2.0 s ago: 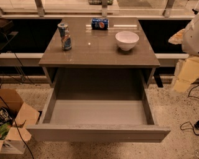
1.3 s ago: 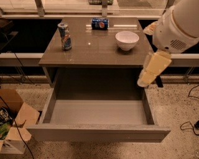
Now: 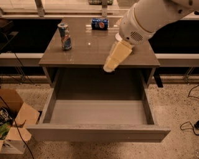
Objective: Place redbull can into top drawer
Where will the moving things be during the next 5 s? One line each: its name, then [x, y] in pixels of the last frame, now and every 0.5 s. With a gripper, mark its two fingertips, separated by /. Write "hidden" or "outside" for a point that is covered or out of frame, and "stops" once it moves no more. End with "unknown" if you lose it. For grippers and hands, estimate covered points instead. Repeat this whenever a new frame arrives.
robot gripper: [107, 70]/[117, 24] [98, 64]/[108, 24] [89, 58]/[100, 24] [82, 54]/[92, 25] [78, 53]/[87, 25] [72, 53]/[81, 26] [66, 51]/[74, 26] [61, 48]/[68, 25] [56, 45]/[62, 24] [54, 39]/[59, 25] [54, 34]/[60, 24]

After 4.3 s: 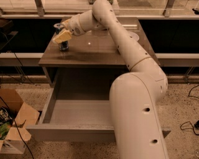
redbull can: [61, 37] [61, 35] [66, 33] [72, 33] [81, 41] [86, 63] [92, 82] [95, 86] [98, 90] [101, 93] [105, 94]
robot gripper: [54, 41]/[58, 25] [54, 36]/[59, 24] [58, 32]/[64, 21] [64, 32]/[71, 21] [72, 40]/[80, 27] [77, 63]/[85, 49] [83, 82]/[91, 69] [86, 86]/[95, 74] [90, 90]/[98, 78] [94, 93]/[101, 81] [98, 95]/[105, 83]

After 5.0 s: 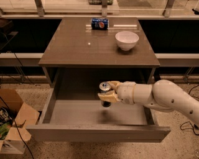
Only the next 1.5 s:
redbull can: [105, 94] [108, 98] [111, 100] [113, 102]
robot gripper: [98, 95]/[105, 83] [102, 98]/[109, 87] [104, 100]/[112, 89] [106, 102]/[114, 91]

